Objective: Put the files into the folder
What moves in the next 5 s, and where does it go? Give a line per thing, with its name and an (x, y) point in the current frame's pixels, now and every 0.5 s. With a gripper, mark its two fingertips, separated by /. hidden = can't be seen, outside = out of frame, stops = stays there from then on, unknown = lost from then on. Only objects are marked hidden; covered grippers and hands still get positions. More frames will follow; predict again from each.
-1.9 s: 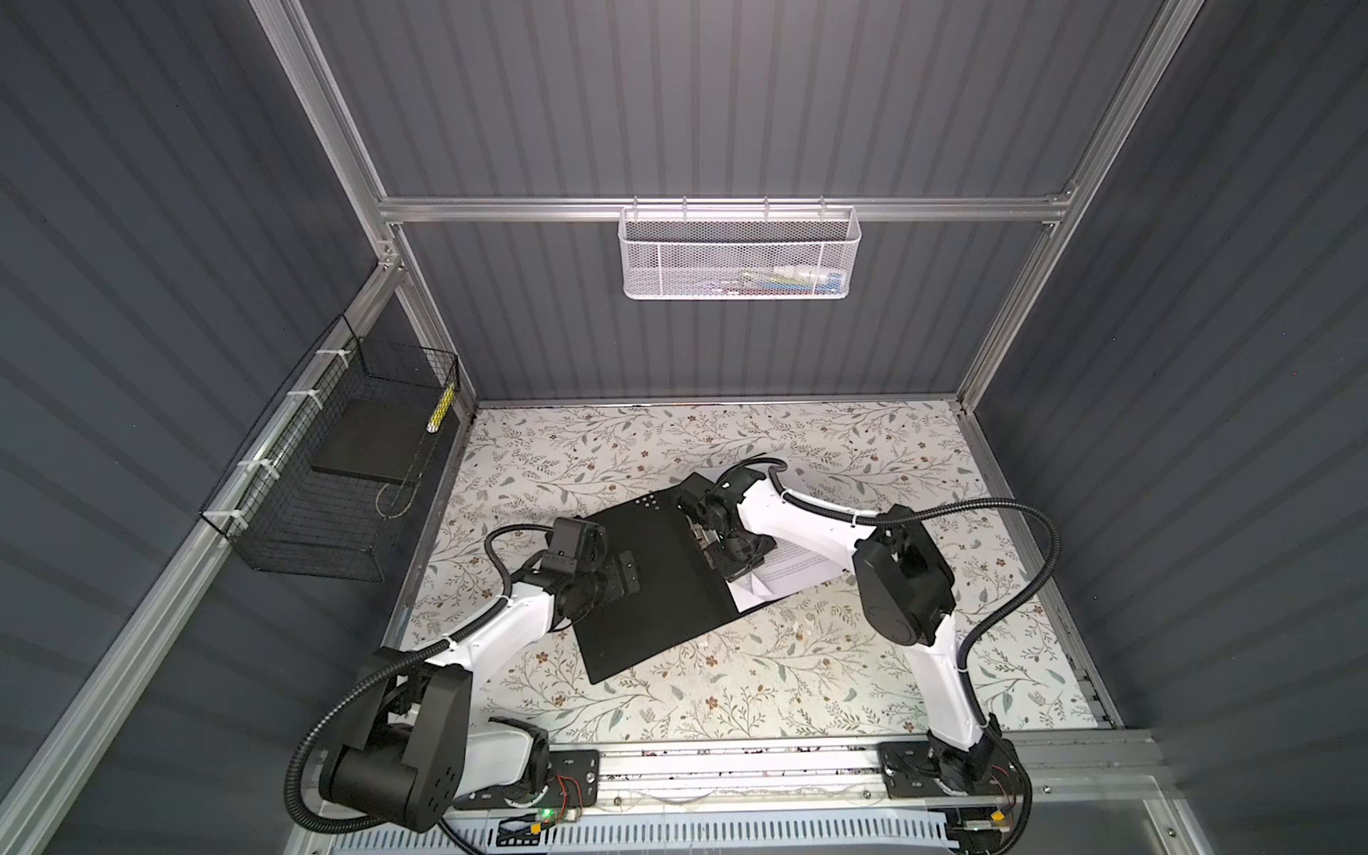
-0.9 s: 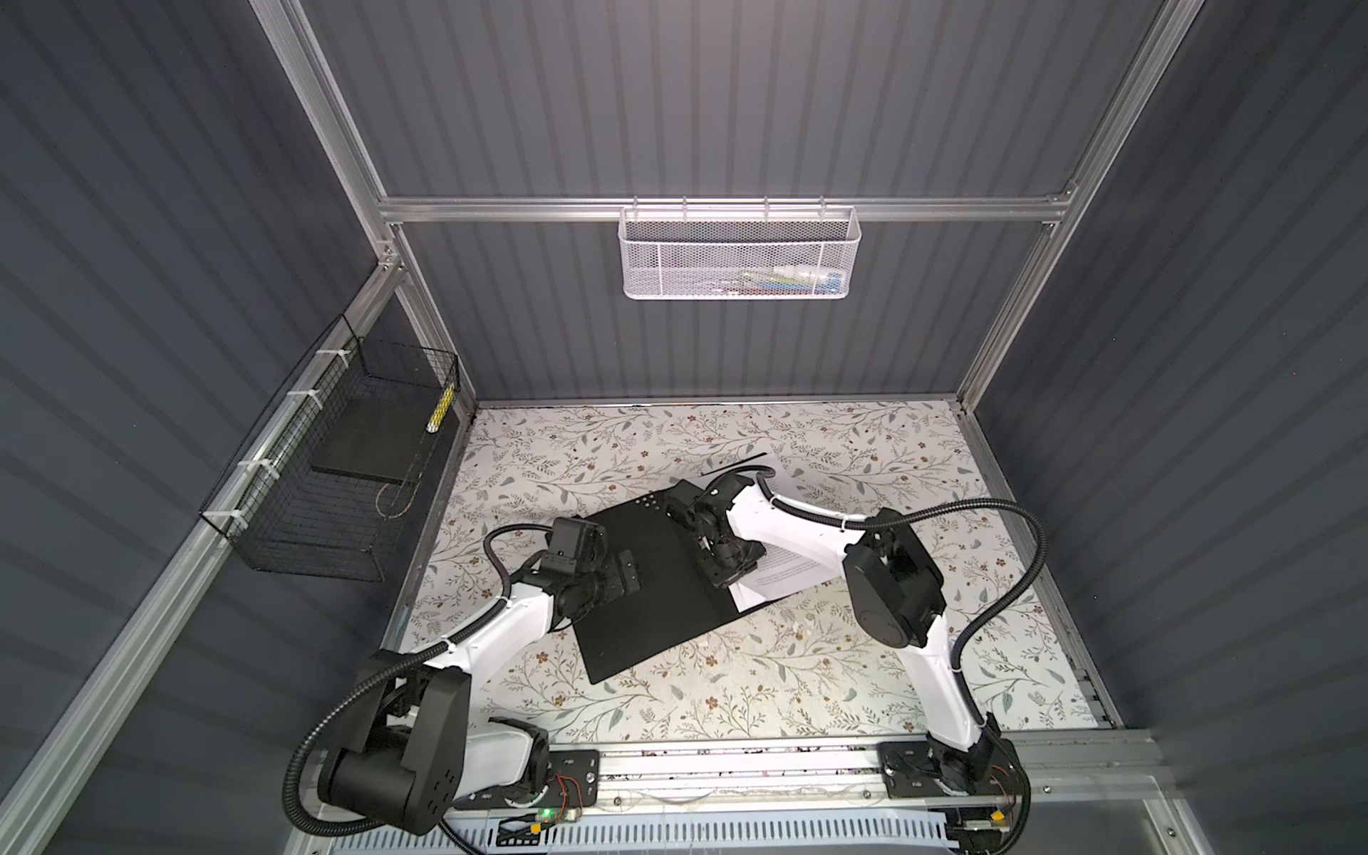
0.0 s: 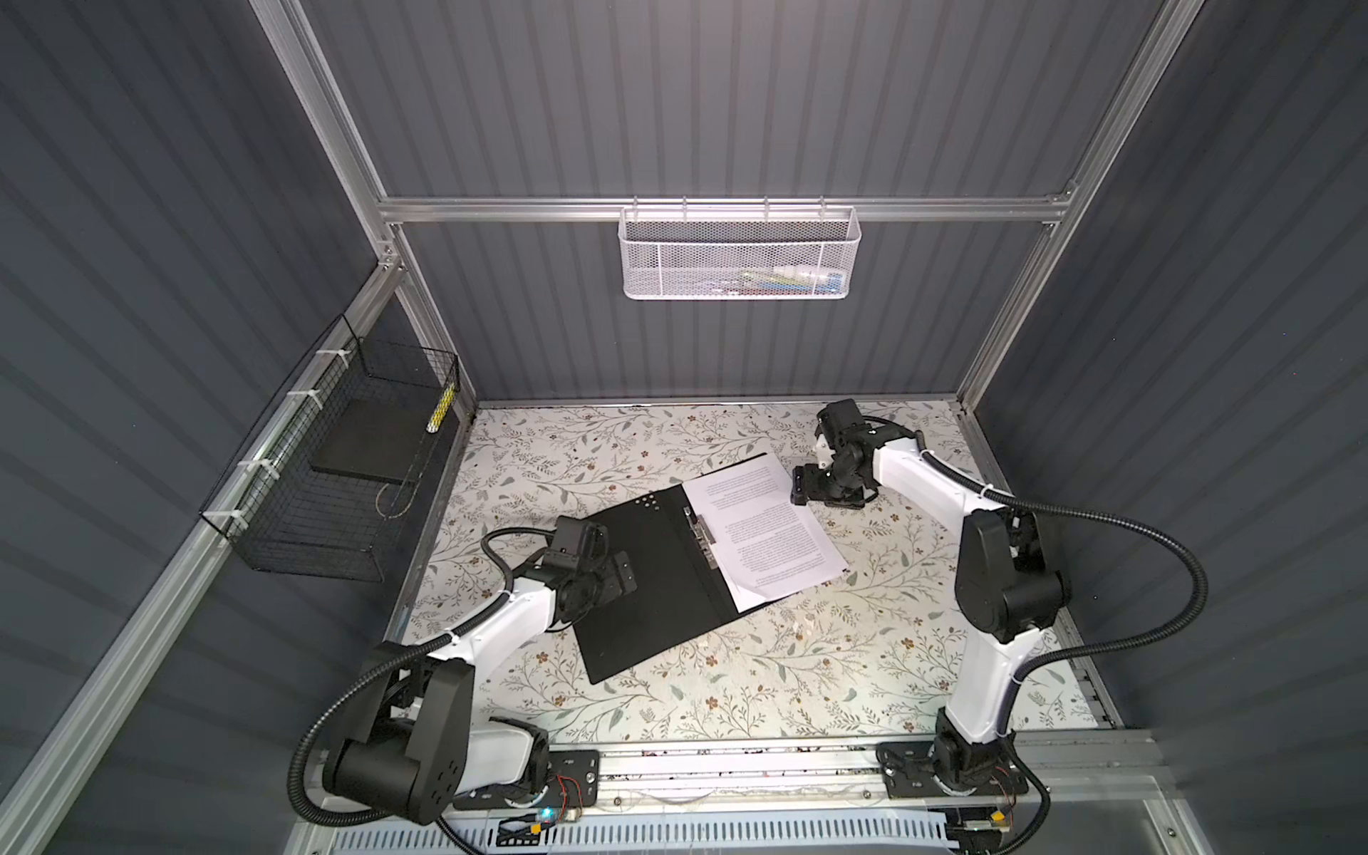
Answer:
robot's left gripper: (587, 597)/(632, 575) (585, 598)/(630, 574) (587, 595)/(631, 571) (588, 592)/(632, 568) (588, 592)/(632, 569) (582, 594)/(627, 571) (578, 568)/(624, 546) (602, 575)/(642, 551) (601, 584)/(641, 559) stops
robot's right gripper: (791, 499)/(829, 502) (797, 493)/(835, 502) (786, 496)/(823, 507) (775, 501)/(811, 512) (769, 505)/(805, 514) (787, 491)/(824, 495) (725, 490)/(749, 494) (678, 489)/(704, 490) (658, 491)/(685, 493) (654, 497)/(683, 499) (650, 505)/(677, 507)

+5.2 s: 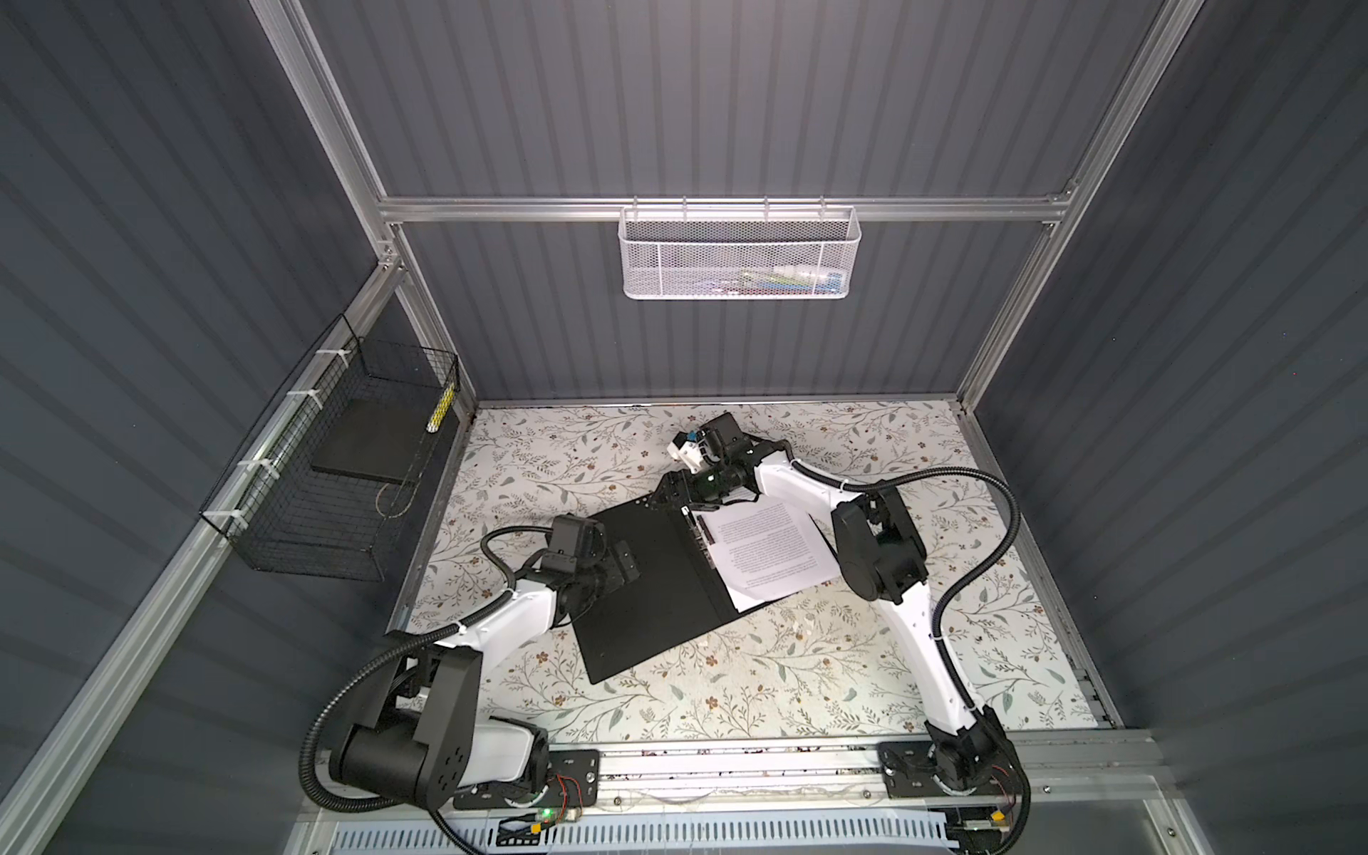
robot's left gripper: (595, 586)/(636, 561) (591, 590)/(633, 565) (589, 592)/(631, 568) (589, 593)/(631, 568) (592, 591)/(633, 566) (596, 590)/(629, 570) (614, 580)/(614, 580) (614, 599)/(614, 599) stops
robot's right gripper: (648, 506)/(675, 508) (648, 513)/(673, 515) (660, 513)/(681, 513) (701, 526)/(721, 535) (694, 533)/(709, 544) (691, 530)/(704, 539) (693, 530)/(707, 539) (695, 532)/(707, 538) (694, 534)/(705, 539) (695, 538)/(700, 540) (699, 544)/(703, 545)

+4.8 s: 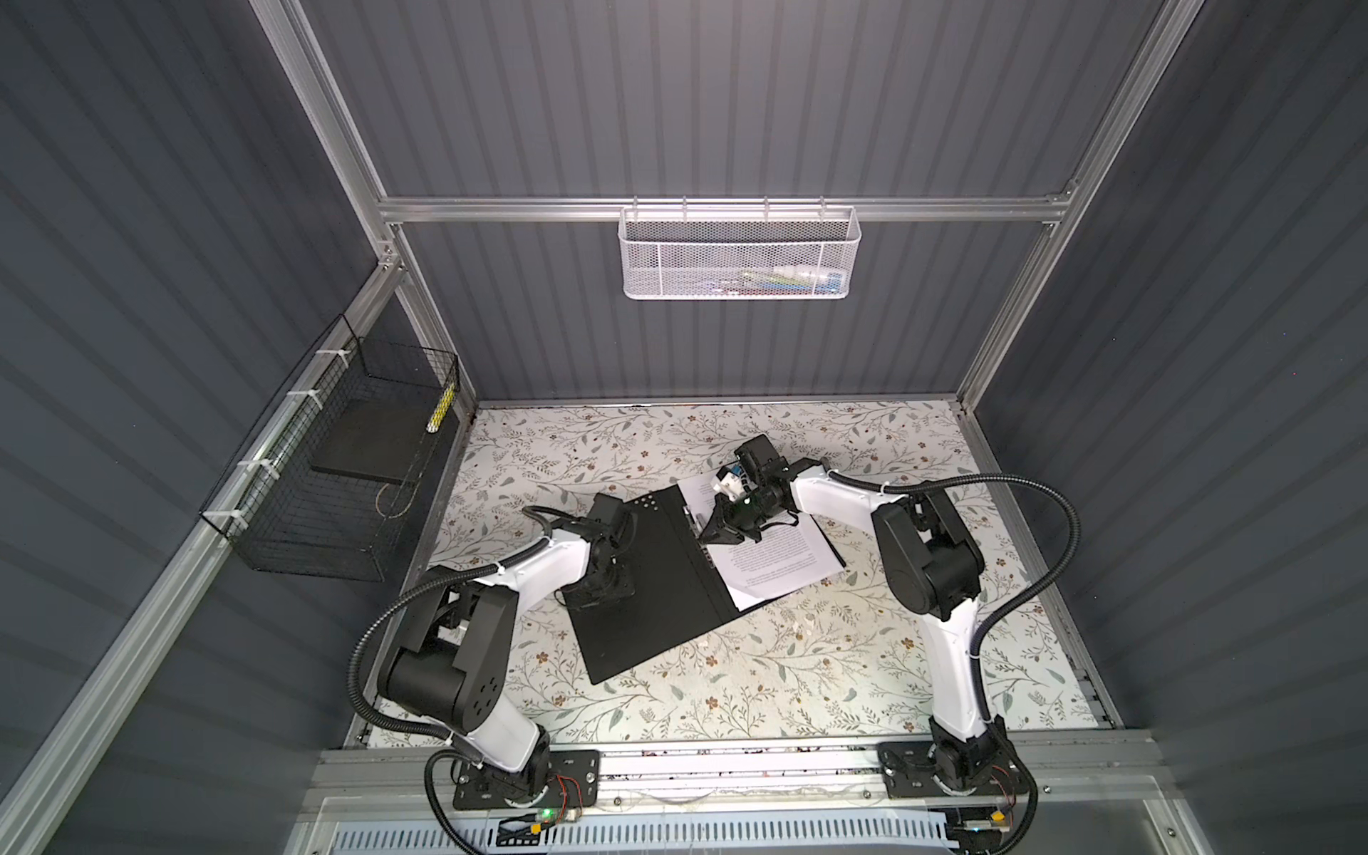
robot's right gripper: (699, 541)/(701, 542) (687, 536)/(705, 544) (672, 489)/(694, 493) (672, 501)/(696, 505) (664, 497)/(686, 501) (656, 503)/(678, 507) (653, 508)/(671, 515) (665, 511)/(682, 517) (695, 525)/(711, 534) stops

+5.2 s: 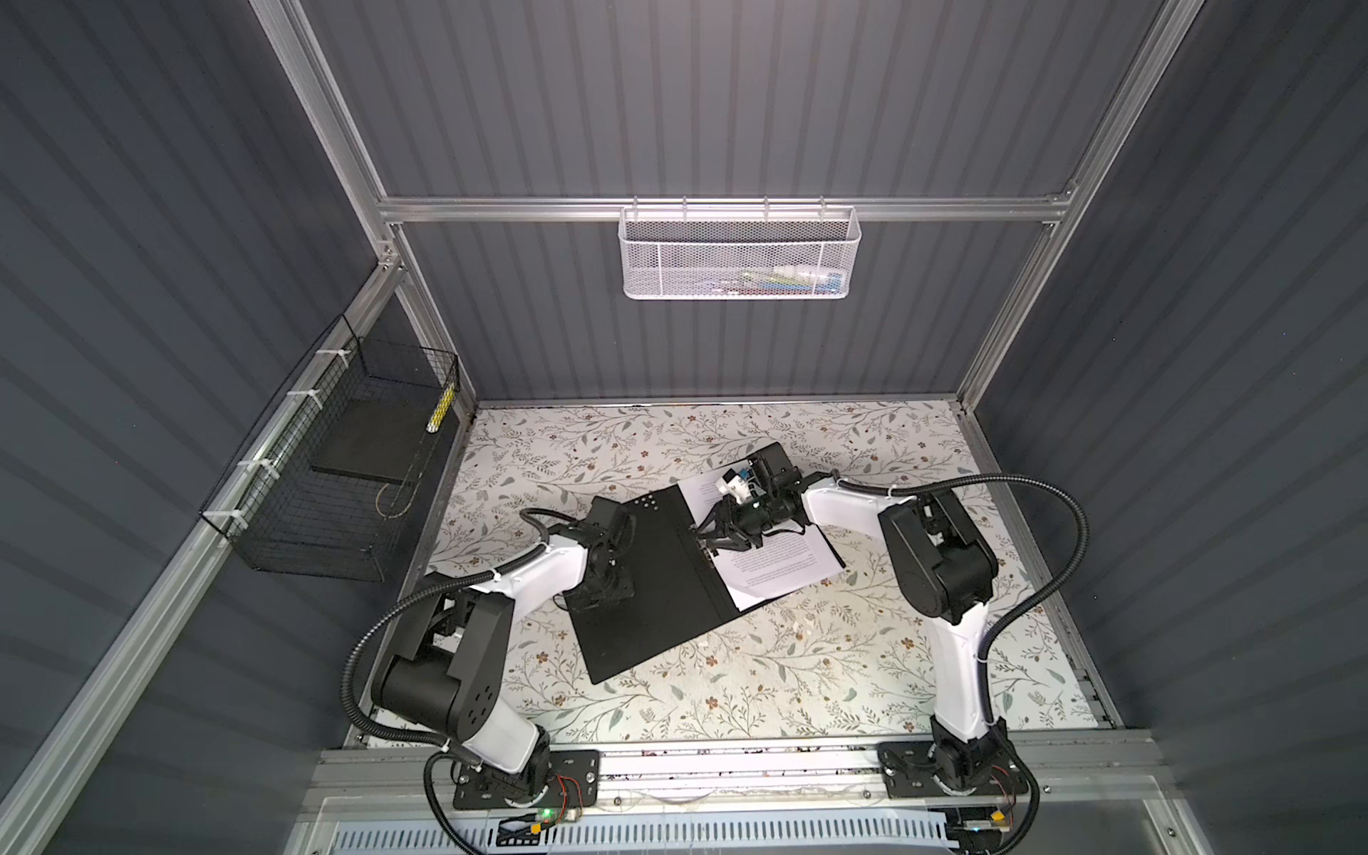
orange folder with black interior: (692, 560) (692, 559) (691, 556) (692, 556) (703, 556) (720, 556) (746, 556) (765, 561) (767, 562) (765, 559) (755, 546)
white printed paper sheets: (761, 530) (759, 528) (755, 522) (756, 523) (768, 525) (786, 528) (813, 532) (835, 541) (838, 543) (835, 539) (822, 523)
robot's left gripper: (615, 605)/(615, 605) (615, 605)/(615, 605) (615, 604)/(615, 604) (616, 603)/(616, 603) (617, 601)/(617, 601) (640, 601)/(640, 601) (672, 595)/(672, 595) (685, 588)/(685, 588) stops
robot's right gripper: (694, 536)/(706, 544) (699, 538)/(702, 541) (702, 542)/(703, 543) (707, 544)/(708, 545) (712, 548)/(713, 548) (730, 558)/(731, 559) (757, 562)/(758, 562) (775, 563)/(776, 564) (778, 570)/(779, 570) (777, 572)/(779, 572) (770, 560)/(771, 560)

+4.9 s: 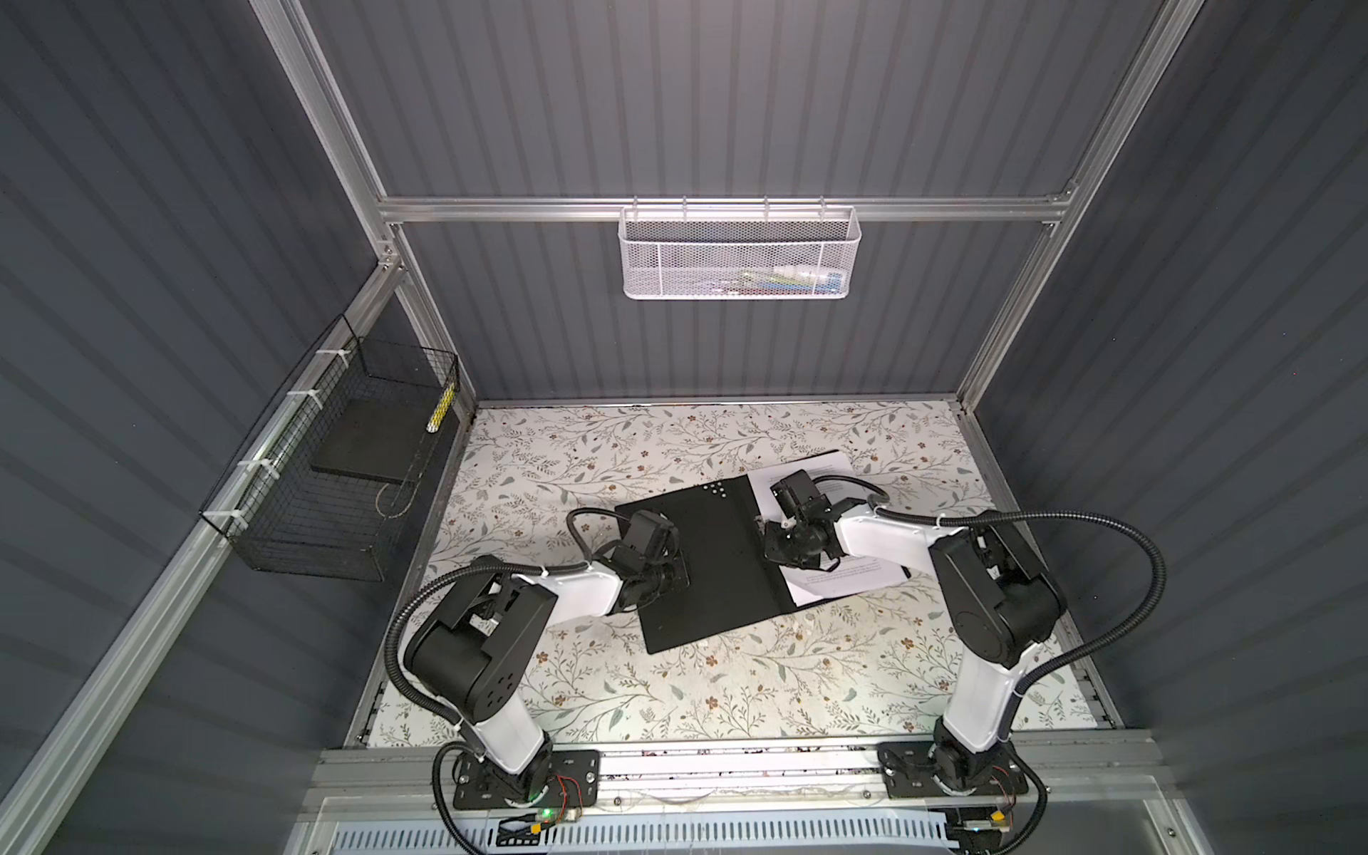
orange folder with black interior: (759, 549) (745, 539) (751, 541) (773, 564) (785, 585) (791, 587) (797, 590) (787, 585) (784, 580) (784, 578) (779, 562)
white printed paper sheets: (827, 528) (807, 510) (817, 518) (846, 560) (862, 587) (868, 589) (874, 592) (862, 587) (858, 584) (855, 584) (845, 580)
robot's left gripper: (687, 584)/(687, 584) (683, 576)/(683, 576) (683, 576)/(683, 576) (686, 583)/(686, 583) (620, 614)/(634, 611) (593, 608)/(644, 595) (622, 599)/(669, 584) (650, 580)/(692, 568) (653, 577)/(695, 564) (664, 567)/(702, 554) (668, 535)/(705, 522)
robot's right gripper: (773, 565)/(774, 566) (758, 546)/(760, 546) (761, 546)/(762, 546) (773, 584)/(788, 587) (781, 599)/(815, 606) (780, 574)/(823, 584) (778, 574)/(819, 586) (767, 567)/(805, 580) (765, 565)/(802, 578) (765, 563)/(801, 576) (761, 555)/(796, 569)

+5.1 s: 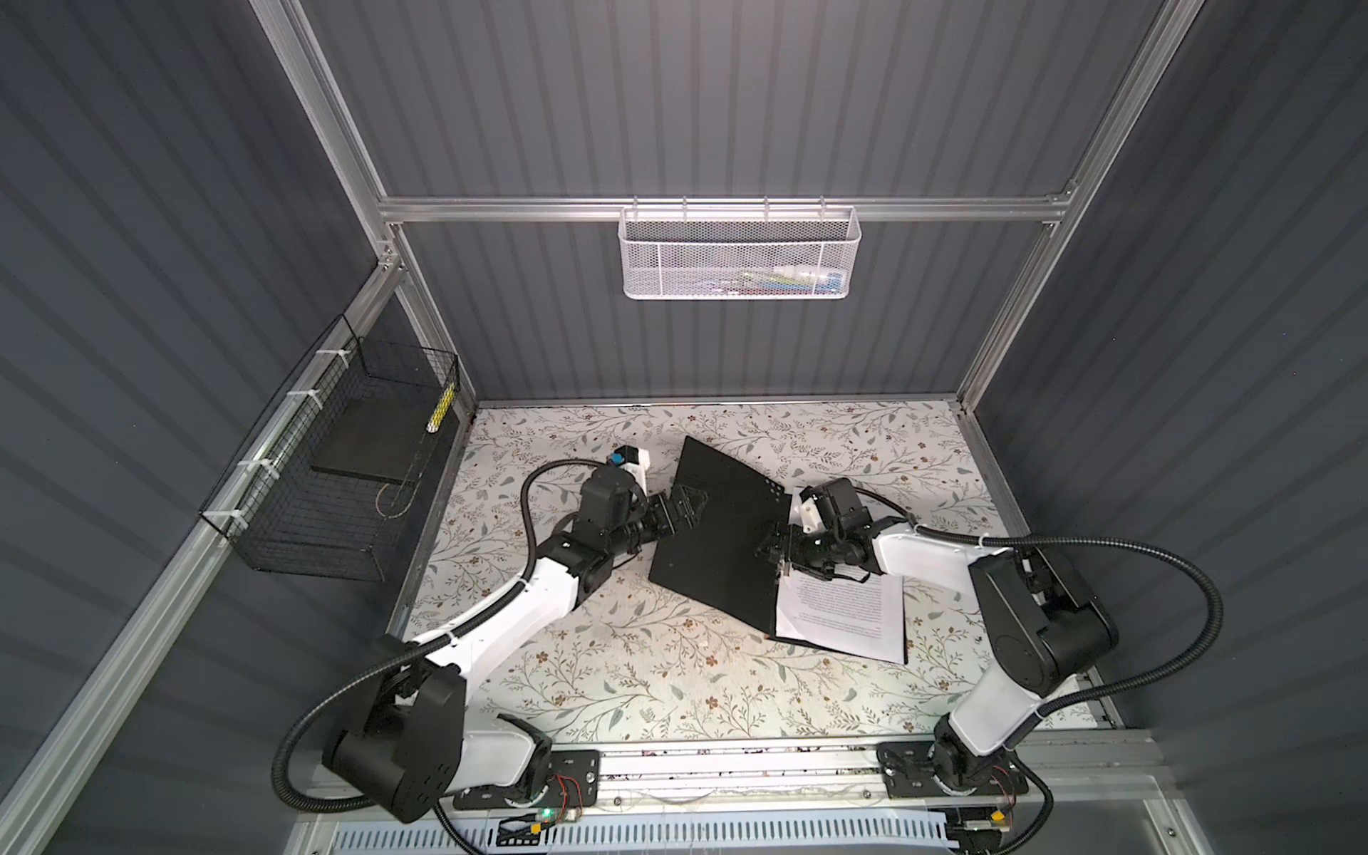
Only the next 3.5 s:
orange folder with black interior: (778, 558) (769, 582) (778, 601) (787, 611) stops
white printed paper sheets: (842, 579) (795, 609) (789, 613) hidden hidden hidden hidden hidden
robot's left gripper: (672, 512)/(709, 500) (714, 506)/(746, 500) (761, 517)/(797, 520) (739, 513)/(793, 524) (507, 535)/(563, 526) (526, 534)/(576, 529) (524, 516)/(574, 511) unknown
robot's right gripper: (754, 553)/(789, 565) (725, 554)/(758, 565) (845, 554)/(881, 579) (864, 563)/(897, 593) (911, 523)/(965, 542) (893, 522)/(945, 530) (892, 504)/(943, 510) unknown

